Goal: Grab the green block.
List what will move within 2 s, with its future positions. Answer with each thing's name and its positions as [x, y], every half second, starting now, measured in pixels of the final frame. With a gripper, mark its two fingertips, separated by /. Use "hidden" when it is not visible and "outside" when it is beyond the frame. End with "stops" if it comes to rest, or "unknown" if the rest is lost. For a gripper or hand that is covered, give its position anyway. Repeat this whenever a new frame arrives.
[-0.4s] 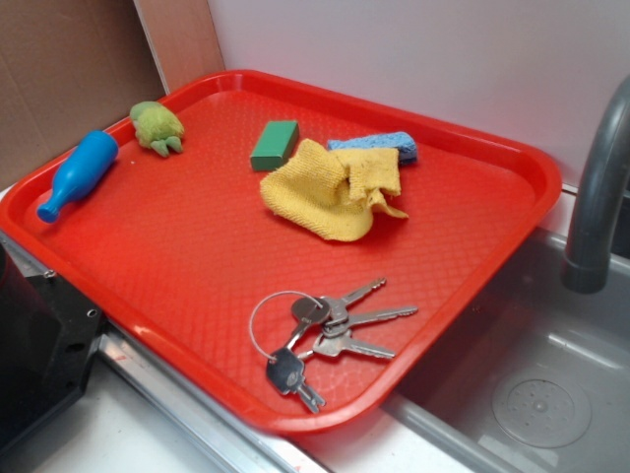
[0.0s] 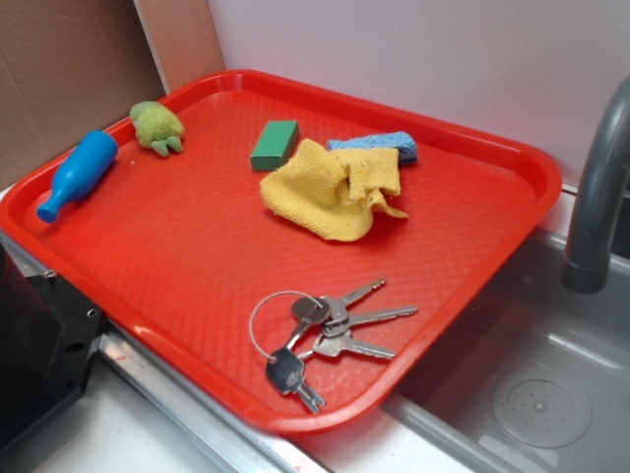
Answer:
robot's right gripper: outside [93, 71]/[161, 76] [178, 132]/[247, 121] [249, 136]/[313, 131] [244, 151]/[305, 149]

